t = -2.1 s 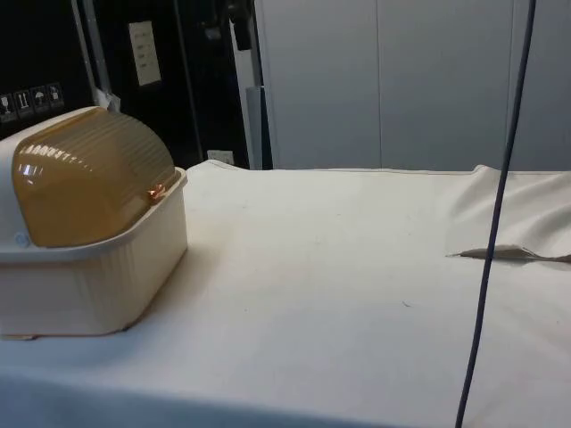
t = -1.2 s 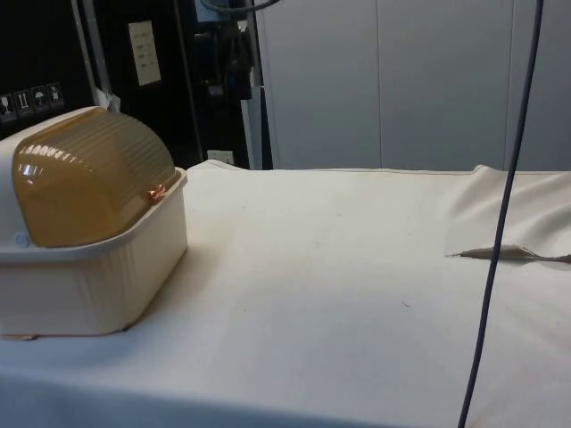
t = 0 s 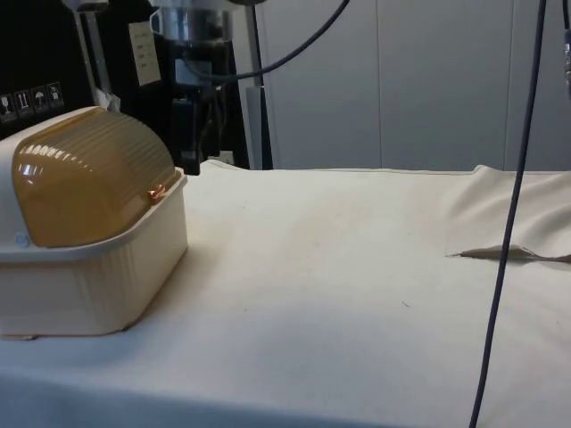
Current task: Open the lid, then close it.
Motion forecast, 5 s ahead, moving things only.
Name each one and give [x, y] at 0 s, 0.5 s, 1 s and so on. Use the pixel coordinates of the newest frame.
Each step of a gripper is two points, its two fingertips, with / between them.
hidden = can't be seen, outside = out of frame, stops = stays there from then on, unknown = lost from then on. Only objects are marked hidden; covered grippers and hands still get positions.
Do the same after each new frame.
translucent amber lid: [93, 178] [93, 178] [93, 178] [91, 178] [88, 177] [75, 170] [61, 163] [63, 162] [55, 160] [46, 162] [46, 162]
black robot gripper: [191, 174]/[211, 156] [175, 192]/[197, 171] [167, 202]/[184, 185] [165, 202]/[176, 191] [163, 200]/[169, 194] [149, 186]/[154, 181] [134, 172]/[139, 168] [117, 158]/[123, 155] [97, 144]/[103, 140] [77, 128]/[83, 124] [54, 107]/[61, 104]

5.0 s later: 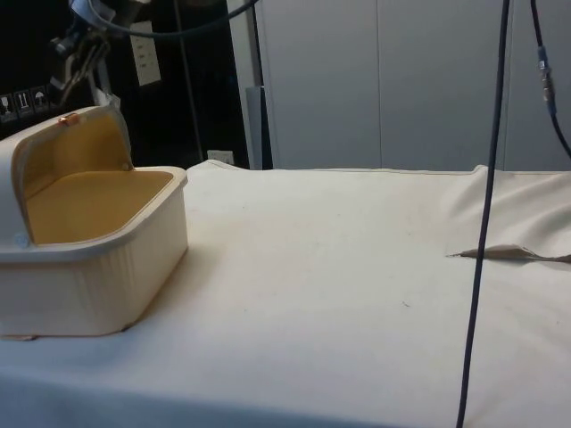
black robot gripper: [54, 107]/[61, 104] [41, 97]/[57, 93] [28, 88]/[52, 81] [15, 80]/[47, 70] [0, 78]/[37, 66] [0, 78]/[34, 69] [2, 82]/[15, 78] [9, 92]/[15, 89] [15, 104]/[22, 101] [24, 111]/[31, 107] [35, 116]/[41, 112]

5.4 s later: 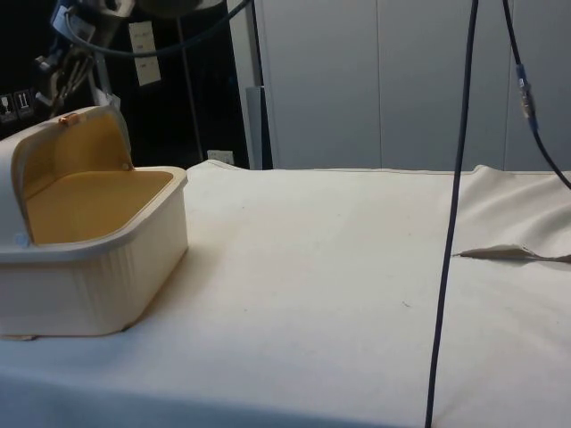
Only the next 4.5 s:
translucent amber lid: [46, 162] [47, 162] [50, 161] [58, 162] [70, 168] [81, 174] [90, 178] stops
black robot gripper: [44, 119]/[50, 116] [53, 121]/[59, 118] [60, 123]/[67, 119] [78, 131]/[84, 128] [103, 150]/[109, 146] [128, 168]/[134, 164] [155, 185]/[161, 181] [180, 189]/[186, 184] [188, 184]/[197, 176] [185, 183]/[199, 170]

